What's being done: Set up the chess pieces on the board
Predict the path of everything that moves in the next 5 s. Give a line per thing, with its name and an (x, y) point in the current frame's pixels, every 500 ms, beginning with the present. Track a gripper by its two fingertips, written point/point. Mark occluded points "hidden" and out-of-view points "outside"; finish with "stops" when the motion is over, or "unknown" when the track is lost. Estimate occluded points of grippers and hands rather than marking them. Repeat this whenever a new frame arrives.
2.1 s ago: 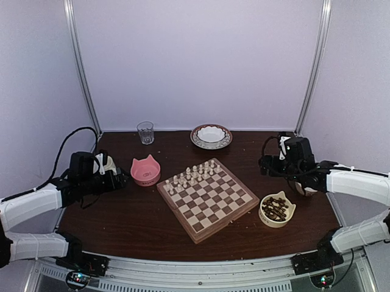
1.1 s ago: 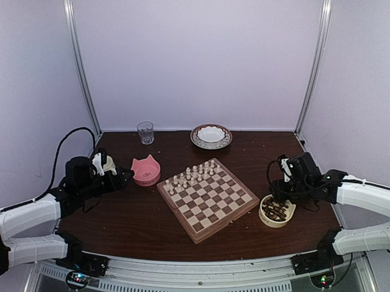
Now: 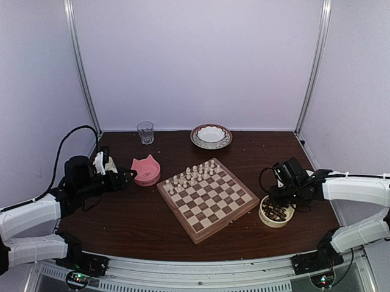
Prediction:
wooden chessboard: (207, 199) (207, 199) (207, 199) (207, 199) (207, 199) (207, 199) (207, 199) (203, 201) (197, 203) stops
dark chess pawn: (271, 201) hidden hidden hidden hidden (250, 188) (249, 187) hidden hidden (248, 188) (248, 188)
robot's left gripper: (122, 176)/(136, 173) (123, 175)/(137, 172) (124, 174)/(137, 172) (126, 175)/(139, 173) (129, 178)/(141, 176) (130, 179)/(143, 177) (136, 181)/(149, 180) (133, 189)/(149, 191) (131, 186)/(147, 189) (121, 174)/(137, 172) (120, 176)/(138, 174)
robot's right gripper: (269, 197)/(278, 196) (268, 198)/(274, 197) (269, 198)/(274, 197) (270, 190)/(273, 190) (266, 187)/(270, 186) (254, 174)/(261, 173) (253, 184)/(259, 182) (246, 191)/(251, 189) (242, 187)/(248, 185) (249, 174)/(259, 176) (250, 169)/(261, 174)

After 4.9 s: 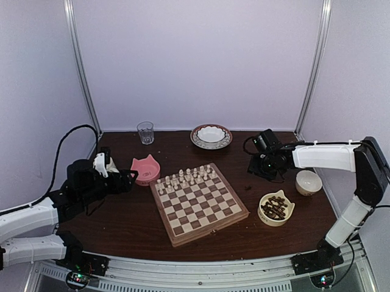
robot's left gripper: (120, 174)/(137, 173) (124, 180)/(141, 178) (125, 182)/(142, 180) (126, 182)/(143, 181) (127, 182)/(144, 181) (131, 182)/(147, 181) (132, 180)/(148, 181) (153, 184)/(165, 188) (158, 183)/(170, 189) stops
robot's right gripper: (250, 168)/(261, 173) (246, 180)/(258, 184) (242, 183)/(252, 186) (242, 183)/(248, 185) (238, 183)/(244, 184) (240, 184)/(242, 184) (242, 178)/(244, 177) (215, 184)/(217, 183) (198, 197)/(200, 196) (198, 197)/(201, 195) (198, 197)/(202, 194)

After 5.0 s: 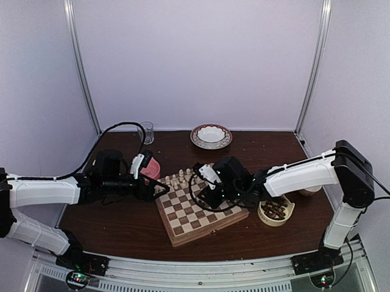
robot's left gripper: (157, 183)/(169, 189) (156, 183)/(169, 189) (155, 184)/(168, 190) (155, 184)/(168, 190) (166, 190)/(174, 195) (183, 199)/(188, 203) (187, 203)/(191, 206) (190, 204)/(192, 206) (191, 205)/(192, 205) (190, 204)/(190, 205) (188, 207)/(189, 209)
robot's right gripper: (199, 197)/(203, 193) (199, 205)/(204, 199) (199, 206)/(204, 200) (201, 206)/(204, 203) (199, 202)/(202, 199) (194, 207)/(196, 203) (191, 209)/(193, 206) (191, 210)/(193, 206) (192, 209)/(195, 205) (192, 210)/(200, 198) (211, 188)/(225, 177)

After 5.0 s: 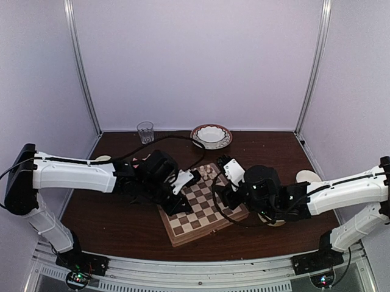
robot's left gripper: (188, 207)/(190, 209) (178, 213)/(180, 215) (174, 216)/(176, 218) (175, 219)/(177, 221) (172, 216)/(179, 226) (171, 215)/(177, 224) (171, 213)/(180, 224) (157, 180)/(177, 197) (159, 175)/(182, 189) stops
robot's right gripper: (213, 187)/(226, 175) (224, 178)/(240, 169) (224, 177)/(239, 169) (223, 179)/(239, 170) (221, 180)/(238, 171) (221, 181)/(237, 171) (218, 182)/(236, 171) (240, 178)/(252, 174) (264, 190)/(272, 190) (269, 192)/(276, 193) (273, 196)/(278, 196)

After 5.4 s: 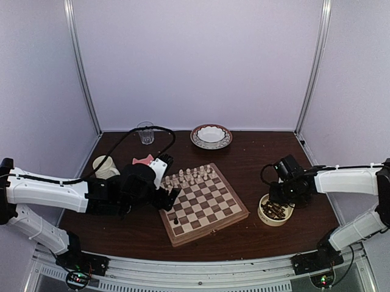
robot's left gripper: (157, 176)/(180, 190) (158, 176)/(180, 191) (157, 177)/(179, 192) (157, 177)/(179, 192) (157, 177)/(179, 192) (157, 177)/(179, 192) (157, 177)/(179, 192) (157, 178)/(179, 192) (157, 178)/(179, 193) (172, 183)/(190, 198) (177, 187)/(191, 198)
robot's right gripper: (271, 196)/(276, 197) (270, 196)/(273, 197) (270, 193)/(274, 193) (268, 197)/(273, 197) (265, 196)/(269, 196) (264, 196)/(269, 197) (263, 197)/(269, 198) (265, 196)/(268, 197) (264, 192)/(267, 192) (238, 201)/(240, 200) (207, 205)/(210, 203)

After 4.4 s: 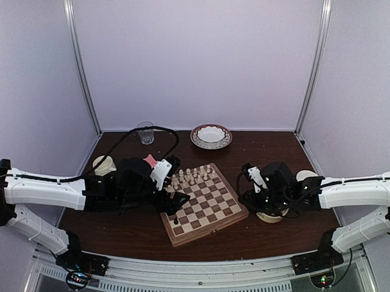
robot's left gripper: (171, 182)/(189, 197) (177, 188)/(192, 199) (162, 181)/(180, 190) (159, 178)/(178, 187) (159, 177)/(177, 186) (160, 179)/(178, 188) (175, 190)/(187, 198) (174, 189)/(187, 197) (173, 186)/(186, 194) (179, 191)/(190, 198) (195, 202)/(201, 207)
robot's right gripper: (239, 200)/(242, 199) (209, 204)/(212, 202) (205, 209)/(210, 205) (207, 213)/(216, 207) (209, 214)/(215, 209) (211, 213)/(215, 210) (213, 206)/(216, 203) (207, 213)/(216, 205) (212, 215)/(216, 213) (215, 210)/(218, 207) (212, 209)/(215, 207)

